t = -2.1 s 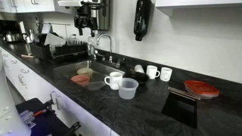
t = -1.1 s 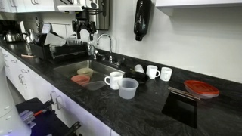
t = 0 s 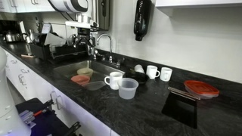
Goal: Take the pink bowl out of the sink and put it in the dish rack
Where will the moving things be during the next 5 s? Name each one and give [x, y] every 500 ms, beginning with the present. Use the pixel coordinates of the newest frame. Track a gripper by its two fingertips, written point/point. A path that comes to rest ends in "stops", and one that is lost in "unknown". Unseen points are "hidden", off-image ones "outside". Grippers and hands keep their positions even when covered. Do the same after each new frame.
pink bowl: [81, 80] [81, 80] [81, 80] [81, 80] [81, 80] [81, 80] [81, 80] [81, 80] [81, 80] [81, 79] [81, 74]
gripper: [90, 53]/[78, 51] [85, 55]/[72, 54] [87, 65]/[75, 63] [86, 65]/[74, 63] [85, 74]/[73, 72] [87, 79]/[76, 77] [91, 77]/[81, 76] [92, 82]/[81, 81] [91, 82]/[86, 81] [89, 82]/[89, 82] [92, 76]/[91, 75]

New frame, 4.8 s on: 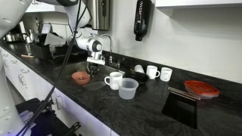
pink bowl: [81, 78] [80, 67] [78, 55] [76, 48] [76, 44] [73, 40] [69, 36] [64, 31] [60, 30] [56, 29] [53, 31]
gripper: [91, 79]/[90, 79] [91, 68]/[90, 67] [87, 51]/[87, 51] [86, 48]/[86, 48] [86, 47]/[85, 47] [85, 35]/[84, 35] [79, 32]/[79, 32] [73, 29]/[73, 29] [73, 29]/[72, 30] [71, 29]/[70, 29] [60, 28]/[59, 28]

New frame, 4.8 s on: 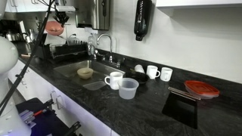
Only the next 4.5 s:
pink bowl: [54, 28] [50, 34] [49, 38] [52, 40] [53, 43] stops
gripper: [63, 27]/[63, 27] [58, 34]/[57, 34] [57, 37]/[57, 37] [61, 40]/[60, 40] [62, 40]/[60, 40] [65, 37]/[58, 38] [65, 32]/[58, 33] [67, 30]/[59, 31] [68, 26]/[58, 26] [67, 24]/[55, 23]

